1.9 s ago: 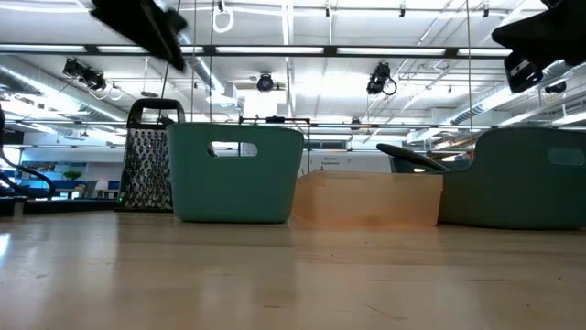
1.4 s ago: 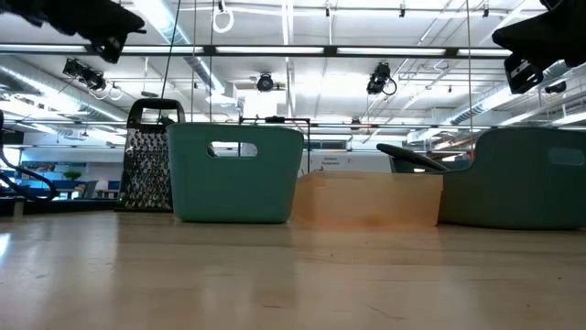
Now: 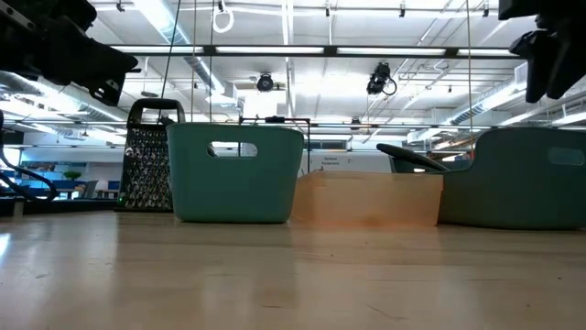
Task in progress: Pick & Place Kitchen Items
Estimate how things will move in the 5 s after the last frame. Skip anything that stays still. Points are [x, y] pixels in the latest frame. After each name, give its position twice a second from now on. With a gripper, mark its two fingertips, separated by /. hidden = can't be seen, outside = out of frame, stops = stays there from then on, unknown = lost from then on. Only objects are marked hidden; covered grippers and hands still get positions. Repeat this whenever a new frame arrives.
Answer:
dark green plastic basket: [504, 179] [504, 179] [504, 179] [513, 179] [522, 179] stops
black-handled utensil: [430, 164] [430, 164] [430, 164] [441, 163] [451, 162] stops
robot's right gripper: [550, 97]/[530, 102] [557, 112]/[536, 115] [561, 144]/[542, 144] [549, 157]/[543, 158] [532, 156]/[530, 157] [532, 156]/[528, 157] [537, 154]/[517, 157] [501, 116]/[484, 123] [419, 111]/[410, 115] [397, 165]/[388, 162] [397, 184]/[390, 180]

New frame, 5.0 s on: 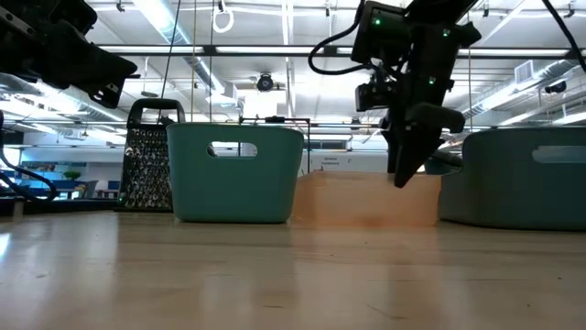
translucent orange container: [366, 199] [366, 199] [366, 199] [366, 199] [368, 199] [377, 199] [381, 199] [384, 200] stops
robot's right gripper: [397, 184]/[390, 180] [394, 183]/[390, 182] [392, 182]/[391, 182] [387, 180]/[388, 181] [394, 204]/[394, 203] [392, 203]/[392, 203] [397, 205]/[396, 204] [403, 206]/[401, 206] [408, 207]/[405, 206] [410, 207]/[407, 207] [404, 197]/[398, 195]

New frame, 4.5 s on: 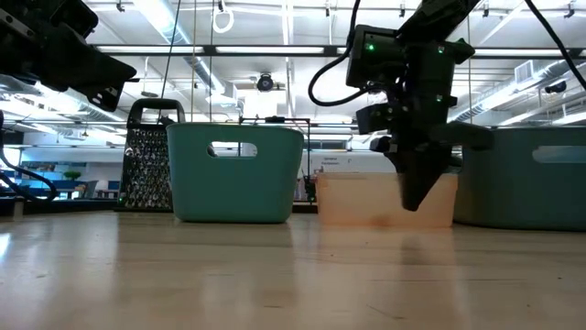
robot's left gripper: [134, 74]/[132, 73] [134, 74]/[132, 73] [133, 48]/[132, 48] [133, 11]/[133, 11] [132, 18]/[132, 17] [149, 66]/[149, 66] [148, 85]/[148, 85] [145, 86]/[144, 86] stops
robot's right gripper: [410, 207]/[407, 207] [404, 197]/[398, 195] [389, 52]/[385, 57] outside outside [475, 20]/[475, 20] [466, 59]/[466, 60] [466, 57]/[465, 58] [459, 68]/[458, 70] stops

